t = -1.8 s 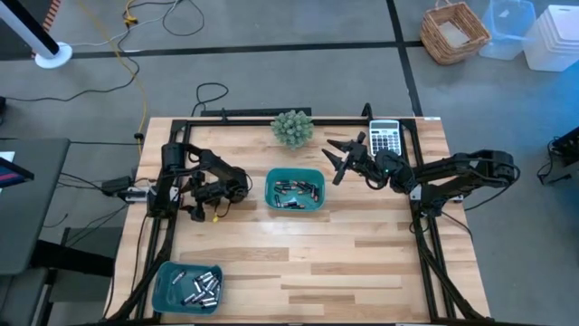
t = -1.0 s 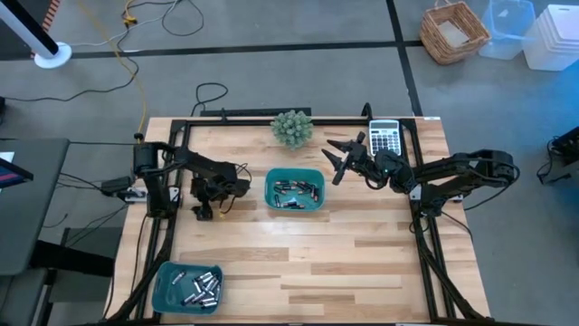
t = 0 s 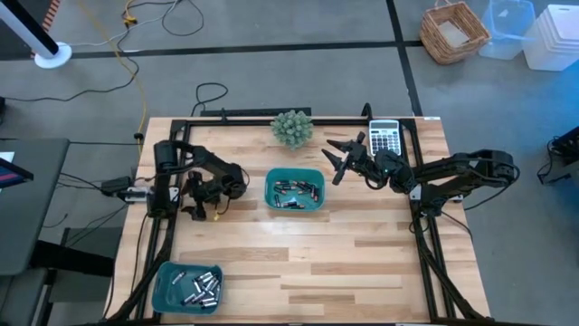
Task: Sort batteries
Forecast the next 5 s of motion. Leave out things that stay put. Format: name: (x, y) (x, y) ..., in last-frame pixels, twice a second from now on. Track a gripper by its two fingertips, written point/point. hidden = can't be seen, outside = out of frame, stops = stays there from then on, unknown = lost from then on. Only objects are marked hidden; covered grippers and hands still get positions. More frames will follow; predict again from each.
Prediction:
black and silver battery: hidden hidden hidden hidden hidden (187, 192) (187, 191) (187, 191) (191, 189) (199, 188) hidden
robot's left gripper: (180, 197)/(181, 212) (186, 196)/(187, 210) (185, 196)/(186, 210) (182, 197)/(187, 211) (182, 191)/(186, 206) (185, 188)/(189, 202) (192, 184)/(197, 198) (189, 184)/(194, 195) (191, 188)/(193, 190) (199, 187)/(199, 189) (219, 180)/(220, 182)

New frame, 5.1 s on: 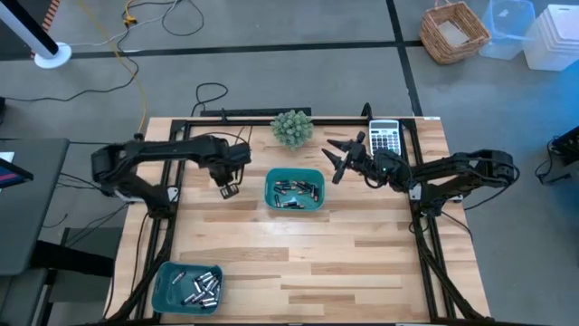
black and silver battery: hidden (262, 164) (274, 170) (283, 178) (286, 189) (289, 201) stops
robot's left gripper: (222, 178)/(223, 180) (261, 161)/(262, 163) (282, 166)/(282, 169) (280, 167)/(282, 178) (276, 164)/(278, 178) (248, 177)/(248, 178) (229, 181)/(229, 181) (228, 186)/(228, 186) (229, 188)/(229, 188) (230, 190)/(230, 190) (230, 193)/(230, 193)
robot's right gripper: (322, 149)/(327, 140) (322, 149)/(327, 141) (322, 149)/(327, 141) (322, 149)/(327, 141) (323, 153)/(328, 144) (348, 168)/(348, 167) (362, 184)/(362, 184) (366, 190)/(366, 190) stops

